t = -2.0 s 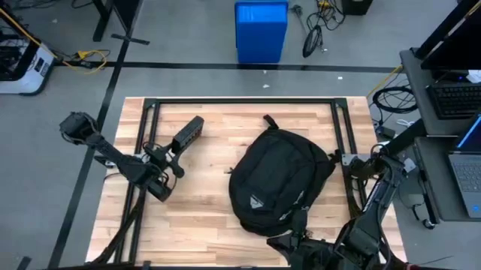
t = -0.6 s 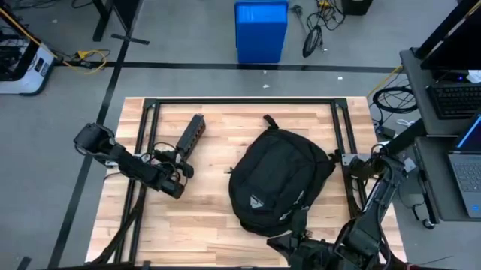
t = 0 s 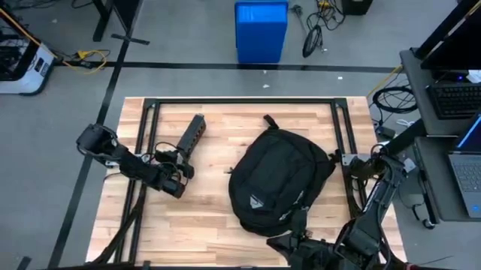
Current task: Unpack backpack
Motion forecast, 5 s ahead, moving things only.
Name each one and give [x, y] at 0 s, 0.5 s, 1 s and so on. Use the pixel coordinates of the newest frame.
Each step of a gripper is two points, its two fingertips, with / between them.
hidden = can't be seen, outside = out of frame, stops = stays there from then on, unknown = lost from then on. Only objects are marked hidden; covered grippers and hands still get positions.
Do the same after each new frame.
black backpack: [279, 181] [279, 181] [279, 181] [279, 181] [279, 181] [279, 181] [278, 180] [280, 177] [283, 173] stops
left gripper: [176, 150]/[189, 158] [179, 154]/[190, 162] [182, 159]/[191, 165] [186, 167]/[194, 173] [197, 190]/[202, 198] [210, 204]/[211, 208] [217, 210]/[217, 211] [222, 211]/[222, 212] [225, 211]/[225, 214] [226, 209]/[226, 211] [224, 214]/[224, 216]
right gripper: [267, 241]/[268, 239] [267, 241]/[268, 239] [267, 241]/[268, 239] [267, 241]/[268, 239] [267, 241]/[268, 239] [264, 231]/[268, 229] [255, 217]/[262, 214] [252, 207]/[259, 205] [255, 198]/[259, 197] [266, 218]/[274, 214] [265, 216]/[276, 213]

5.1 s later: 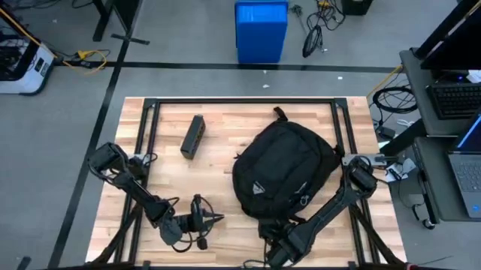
translucent plastic case with pink contents: hidden hidden hidden [260, 191] [260, 191] [262, 190] [267, 188] [271, 189] [273, 190] stops
left gripper: [224, 215]/[224, 218] [229, 208]/[229, 210] [246, 187]/[247, 190] [254, 185]/[254, 190] [254, 186]/[255, 196] [258, 184]/[261, 196] [268, 181]/[270, 194] [273, 181]/[276, 194] [279, 181]/[282, 193] [282, 179]/[285, 191] [285, 176]/[288, 187]
right gripper: [265, 214]/[275, 211] [262, 199]/[272, 197] [266, 194]/[271, 193] [269, 191]/[272, 190] [268, 189]/[271, 188] [270, 188]/[273, 186] [274, 187]/[277, 185] [277, 186]/[280, 184] [280, 183]/[283, 182] stops

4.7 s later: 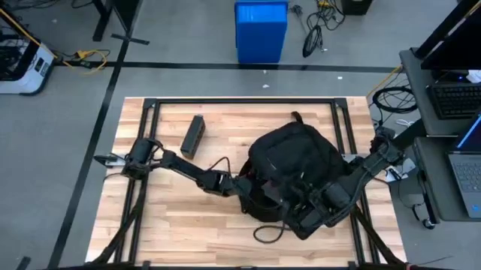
black backpack: [292, 173] [290, 179] [289, 182] stops
black calculator: hidden hidden hidden hidden hidden hidden [271, 185] [256, 187] [230, 191] [213, 184] [210, 159]
left gripper: [283, 178]/[286, 189] [286, 175]/[289, 186] [286, 172]/[289, 183] [286, 171]/[288, 177] [282, 173]/[284, 176] [277, 178]/[280, 181] [267, 186]/[269, 190] [248, 192]/[251, 195] [224, 196]/[226, 199] [207, 190]/[210, 193] [207, 164]/[209, 167]

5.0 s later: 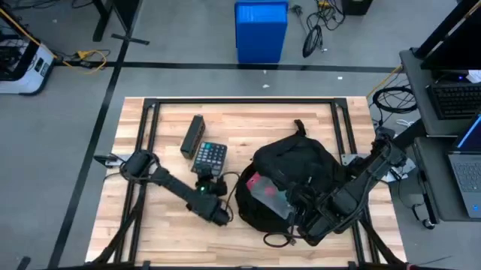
black backpack: [289, 184] [289, 184] [289, 184] [289, 184] [289, 184] [290, 184] [291, 189] [293, 201] stops
black calculator: [210, 159] [212, 148] [213, 143] stops
translucent plastic case with pink contents: [274, 193] [274, 193] [274, 193] [274, 193] [274, 193] [275, 195] [277, 200] [282, 216] [282, 217] [284, 217] [286, 219]
left gripper: [207, 164]/[209, 167] [210, 154]/[212, 156] [211, 149]/[213, 151] [211, 145]/[213, 150] [211, 149]/[214, 154] [217, 164]/[221, 170] [227, 211]/[233, 214] [258, 214]/[262, 218] [273, 211]/[277, 217] [280, 203]/[284, 211] [276, 204]/[280, 212]
right gripper: [288, 185]/[290, 184] [288, 185]/[290, 184] [288, 185]/[290, 184] [288, 185]/[290, 184] [288, 185]/[290, 184] [289, 188]/[291, 186] [292, 195]/[295, 193] [300, 206]/[303, 205] [301, 207]/[303, 205] [302, 209]/[305, 207] [304, 210]/[307, 208]

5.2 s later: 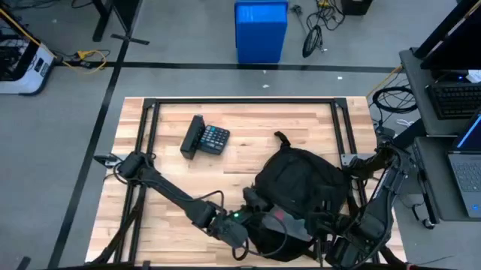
translucent plastic case with pink contents: [287, 219] [287, 219] [287, 220] [287, 220] [286, 220] [286, 220] [286, 219] [285, 217] [284, 215] [281, 212] [280, 212]
left gripper: [273, 206]/[277, 214] [277, 204]/[281, 212] [282, 202]/[284, 210] [284, 199]/[286, 208] [281, 203]/[282, 210] [282, 201]/[283, 206] [279, 206]/[280, 209] [281, 202]/[282, 205] [285, 195]/[286, 198] [286, 191]/[287, 194] [282, 197]/[283, 200]
right gripper: [305, 210]/[307, 208] [305, 211]/[307, 209] [305, 211]/[307, 210] [305, 211]/[307, 210] [303, 210]/[306, 208] [302, 211]/[304, 207] [300, 213]/[303, 206] [302, 217]/[306, 209] [306, 222]/[310, 212] [295, 241]/[303, 235] [275, 232]/[286, 230]

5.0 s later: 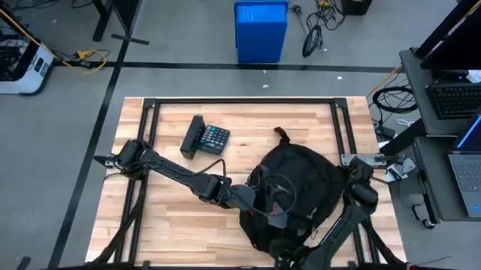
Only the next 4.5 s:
left gripper: [282, 197]/[283, 200] [280, 197]/[280, 200] [276, 189]/[277, 192] [276, 190]/[277, 193] [276, 195]/[277, 198] [276, 199]/[277, 202] stops
right gripper: [275, 232]/[286, 230] [285, 240]/[295, 236] [296, 251]/[305, 245] [292, 248]/[301, 242] [281, 238]/[290, 230] [278, 234]/[288, 227] [276, 233]/[286, 226] [274, 232]/[284, 224] [280, 230]/[287, 222] [286, 232]/[291, 223]

